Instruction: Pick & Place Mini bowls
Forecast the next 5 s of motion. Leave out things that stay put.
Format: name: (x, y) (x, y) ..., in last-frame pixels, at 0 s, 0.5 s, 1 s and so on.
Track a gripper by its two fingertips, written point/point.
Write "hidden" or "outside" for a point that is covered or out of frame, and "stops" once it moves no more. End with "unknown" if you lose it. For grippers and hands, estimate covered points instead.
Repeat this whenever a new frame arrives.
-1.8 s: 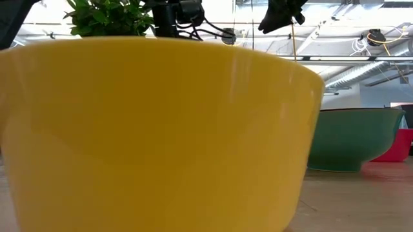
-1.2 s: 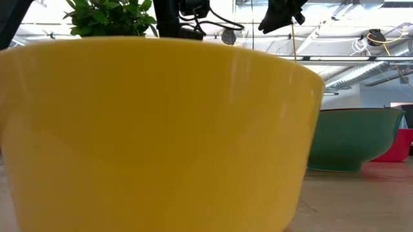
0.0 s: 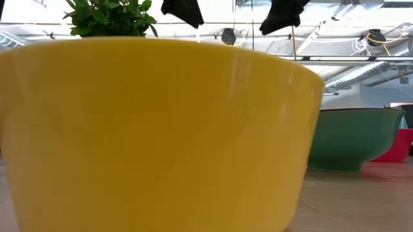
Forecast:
small red bowl: hidden hidden hidden hidden hidden hidden hidden (246, 39) (265, 57) hidden hidden
robot's left gripper: (200, 28)/(204, 24) (197, 5)/outside outside outside outside outside outside outside outside (190, 10)/outside (191, 12)/outside
robot's right gripper: (260, 29)/(263, 32) (246, 33)/(244, 40) (247, 91)/(241, 99) (239, 126)/(229, 125) (241, 144)/(236, 142) (237, 131)/(237, 131) (234, 58)/(234, 58) (243, 26)/(243, 27) (256, 48)/(256, 49) (249, 67)/(249, 67) (237, 70)/(237, 70)

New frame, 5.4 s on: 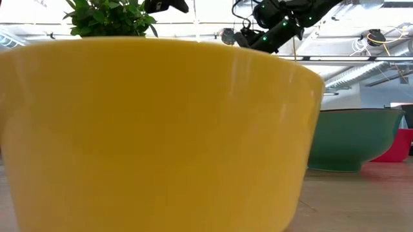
robot's left gripper: (190, 12)/outside (189, 12)/outside (187, 10)/outside (188, 11)/outside (188, 11)/outside (185, 12)/outside (182, 14)/(186, 2) (180, 12)/outside (162, 15)/(165, 1) (85, 70)/(87, 65) (70, 127)/(75, 128)
robot's right gripper: (231, 71)/(231, 71) (225, 61)/(225, 61) (234, 62)/(234, 62) (237, 69)/(237, 69) (235, 73)/(236, 73) (231, 53)/(236, 57) (264, 72)/(271, 72) (252, 84)/(258, 84) (261, 62)/(268, 63) (263, 40)/(268, 43) (263, 40)/(268, 43)

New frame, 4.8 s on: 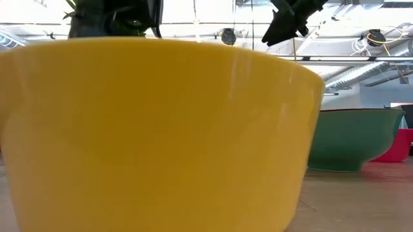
green ceramic bowl with brown rim: (338, 139) (338, 139) (338, 139) (338, 139) (338, 139) (338, 139) (338, 139) (338, 139) (338, 139) (332, 136) (329, 134)
robot's left gripper: (68, 108)/(71, 108) (74, 137)/(77, 140) (98, 136)/(98, 136) (175, 114)/(175, 114) (201, 131)/(201, 131) (205, 125)/(208, 125) (203, 64)/(210, 49) outside outside outside outside
robot's right gripper: (263, 40)/(268, 43) (263, 40)/(268, 43) (263, 39)/(267, 42) (262, 38)/(267, 41) (258, 45)/(263, 49) (256, 51)/(259, 55) (250, 56)/(252, 61) (241, 94)/(236, 95) (223, 112)/(217, 111) (215, 132)/(211, 129) (211, 128)/(211, 128)

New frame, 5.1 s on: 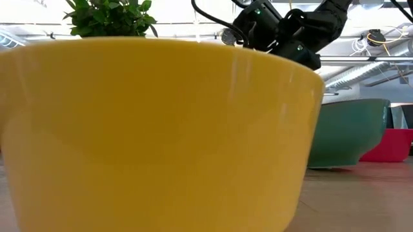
small red bowl: (389, 145) (389, 145) (389, 145) (389, 145) (389, 145) (389, 145) (389, 145) (389, 145) (389, 145) (389, 145) (352, 125)
green ceramic bowl with brown rim: (328, 134) (338, 139) stops
robot's right gripper: (212, 126)/(211, 126) (216, 52)/(216, 52) (225, 34)/(225, 34) (215, 54)/(215, 54) (213, 58)/(214, 58) (219, 35)/(222, 39) (314, 54)/(311, 60) (362, 85)/(361, 93) (349, 115)/(346, 122) (364, 139)/(355, 140) (348, 129)/(348, 129)

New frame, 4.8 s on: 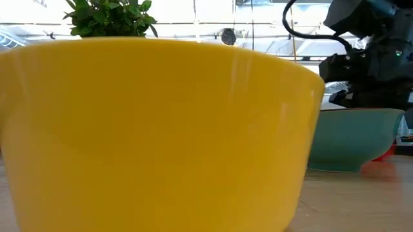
small red bowl: (373, 144) (319, 97) (268, 54) hidden hidden hidden hidden hidden hidden hidden hidden
robot's right gripper: (354, 139)/(352, 139) (311, 85)/(311, 85) (255, 38)/(255, 38) (232, 46)/(232, 46) (224, 58)/(224, 58) (226, 60)/(226, 60) (225, 64)/(225, 64) (235, 74)/(235, 74) (235, 75)/(235, 75) (233, 74)/(236, 74) (234, 51)/(238, 52)

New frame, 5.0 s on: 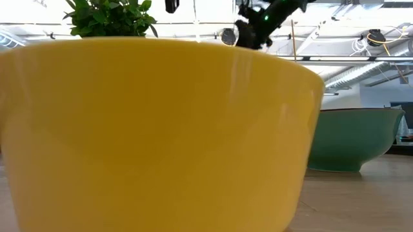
yellow bowl: (156, 139) (156, 139) (156, 139) (156, 139) (165, 126) (177, 115) (176, 135) (177, 141) (179, 143) stops
robot's left gripper: outside outside outside (139, 87)/(158, 52) (123, 161)/(135, 144) (182, 133)/(182, 133) (158, 134)/(158, 134) (157, 137)/(159, 136) (157, 119)/(166, 116) (191, 58)/(194, 48) (173, 87)/(171, 86)
robot's right gripper: (234, 51)/(238, 52) (243, 15)/(246, 19) (264, 6)/(265, 12) (269, 2)/(268, 8) (269, 2)/(268, 8) (269, 2)/(268, 8) (278, 13)/(277, 18) stops

